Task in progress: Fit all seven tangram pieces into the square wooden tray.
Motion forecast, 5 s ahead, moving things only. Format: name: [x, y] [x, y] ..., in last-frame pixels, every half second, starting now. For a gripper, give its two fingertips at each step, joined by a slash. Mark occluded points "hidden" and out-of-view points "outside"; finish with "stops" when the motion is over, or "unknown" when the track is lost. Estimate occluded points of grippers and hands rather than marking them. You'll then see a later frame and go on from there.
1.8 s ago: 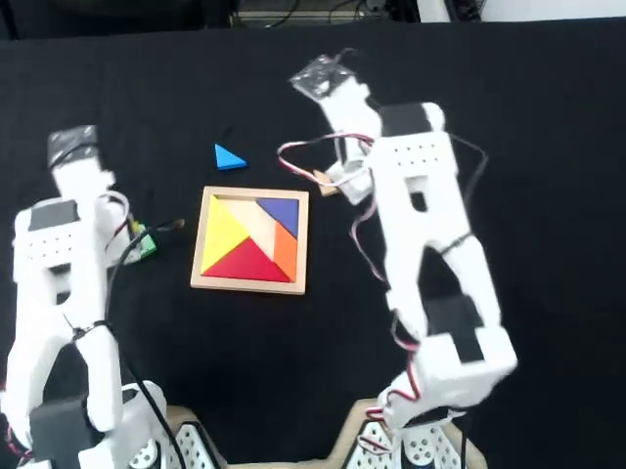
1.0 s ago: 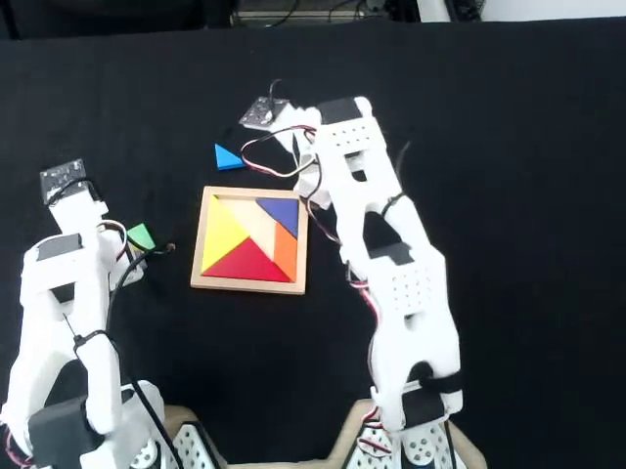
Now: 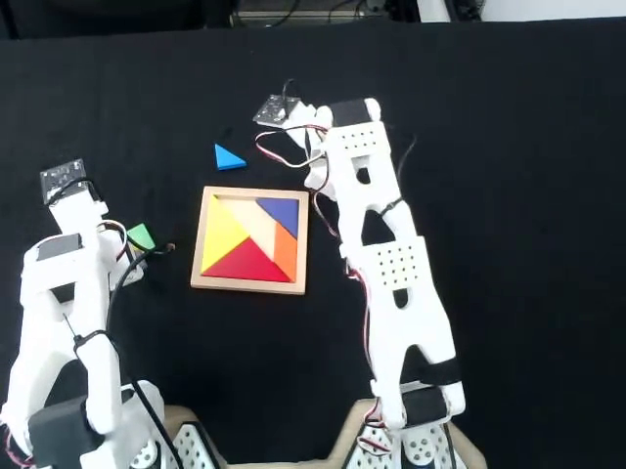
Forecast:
tan wooden triangle: hidden [312, 182] [304, 182] [299, 183] hidden [357, 204] [378, 203] [378, 203] [382, 198] [369, 192] [369, 192]
right gripper: [328, 195]/[346, 178] [320, 187]/[339, 171] [317, 181]/[336, 166] [301, 175]/[321, 160] [296, 188]/[316, 173] [341, 198]/[360, 179] [390, 194]/[408, 175] [407, 199]/[425, 181] [393, 209]/[409, 187] [376, 195]/[392, 175] [383, 197]/[395, 173]

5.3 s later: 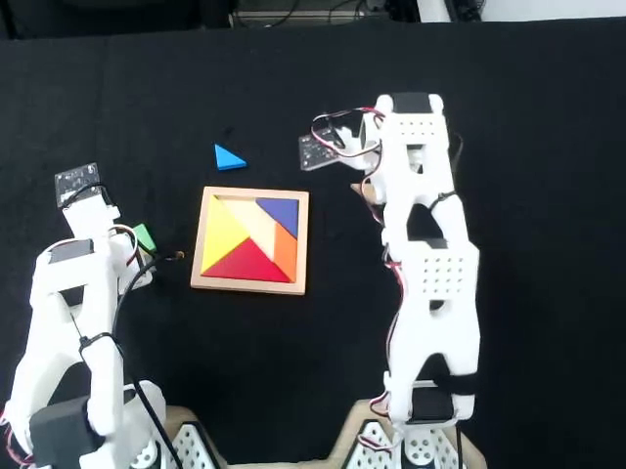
tan wooden triangle: [369, 192] [368, 191] [365, 189] [355, 190] [344, 192] hidden hidden hidden hidden hidden hidden
right gripper: [382, 204]/[389, 176] [379, 204]/[386, 176] [373, 201]/[381, 175] [366, 197]/[374, 173] [361, 196]/[370, 173] [347, 199]/[358, 178] [339, 201]/[350, 183] [338, 200]/[349, 184] [340, 200]/[349, 184] [341, 198]/[350, 183] [344, 194]/[353, 179]

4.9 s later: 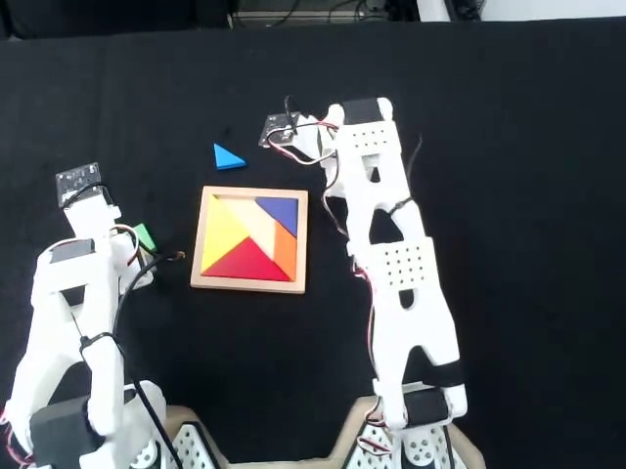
left gripper: [141, 262]/[116, 270] [141, 262]/[116, 270] [141, 262]/[116, 270] [142, 262]/[118, 270] [144, 263]/[119, 270] [145, 263]/[121, 270] [146, 263]/[121, 270] [146, 263]/[121, 270] [146, 263]/[121, 270] [146, 263]/[121, 270] [141, 248]/[115, 254]
right gripper: [342, 197]/[351, 182] [351, 182]/[361, 168] [361, 167]/[371, 153] [330, 185]/[343, 175] [289, 213]/[304, 208] [256, 235]/[273, 234] [257, 235]/[273, 234] [254, 237]/[272, 233] [253, 234]/[272, 228] [255, 229]/[276, 220] [279, 204]/[302, 194]

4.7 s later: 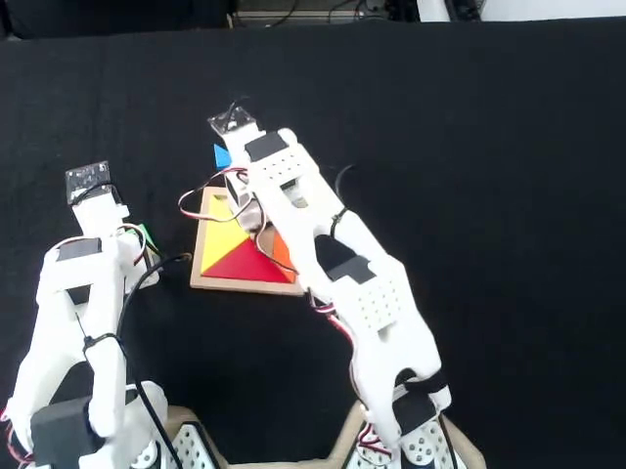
left gripper: [146, 263]/[121, 270] [137, 235]/[110, 240] [130, 241]/[103, 231] [134, 258]/[108, 233] [144, 255]/[118, 232] [149, 262]/[121, 237] [145, 265]/[120, 238] [138, 269]/[120, 240] [141, 269]/[124, 240] [146, 268]/[128, 240] [153, 264]/[136, 239]
right gripper: [256, 230]/[278, 221] [298, 182]/[322, 171] [358, 180]/[384, 171] [407, 232]/[432, 226] [408, 263]/[432, 257] stops

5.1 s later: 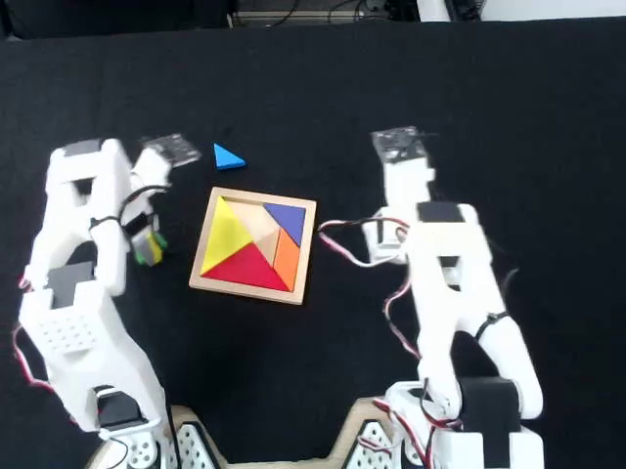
tan wooden triangle: [269, 245] [269, 245] [269, 245] [269, 245] [269, 245] [269, 245] [269, 245] [269, 251] [267, 274] stops
green square: [149, 247] [235, 217] [243, 220] [250, 223] [258, 226] [259, 223] [259, 223] [258, 229] [251, 253] stops
square wooden tray: [254, 245] [254, 245] [254, 245] [254, 245] [254, 245] [254, 245] [254, 245] [254, 251] [252, 277] stops
left gripper: [154, 264]/[137, 238] [240, 233]/[223, 208] [248, 236]/[231, 211] [257, 239]/[239, 213] [265, 242]/[246, 216] [238, 219]/[221, 194] [237, 191]/[217, 170] [247, 195]/[226, 175] [226, 206]/[206, 181] [199, 124]/[176, 119] [221, 145]/[200, 146]
right gripper: [406, 265]/[430, 260] [434, 259]/[459, 257] [434, 259]/[459, 257] [434, 258]/[459, 256] [434, 258]/[459, 256] [434, 258]/[459, 256] [434, 258]/[459, 256] [434, 258]/[459, 256] [434, 258]/[459, 256] [434, 257]/[459, 255] [420, 260]/[444, 256]

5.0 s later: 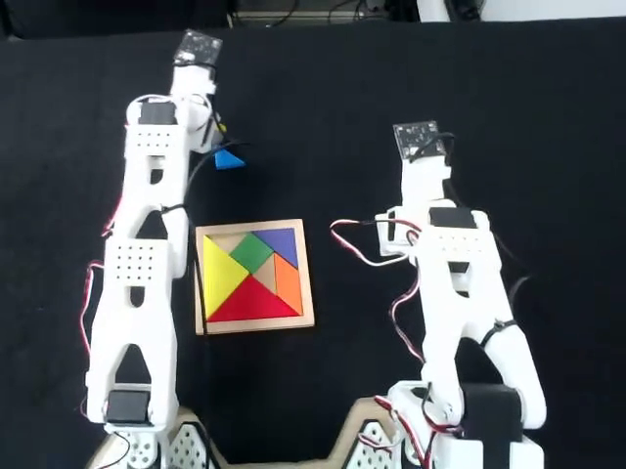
light blue triangle: [227, 159] [224, 163] [223, 165] [200, 182] [184, 193] [183, 193] [184, 193] [187, 193] stops
left gripper: [221, 145]/[200, 146] [237, 158]/[214, 152] [232, 159]/[210, 154] [193, 179]/[172, 168] [174, 198]/[153, 179] [197, 213]/[174, 185] [197, 209]/[177, 184] [198, 210]/[181, 185] [199, 202]/[184, 181] stops

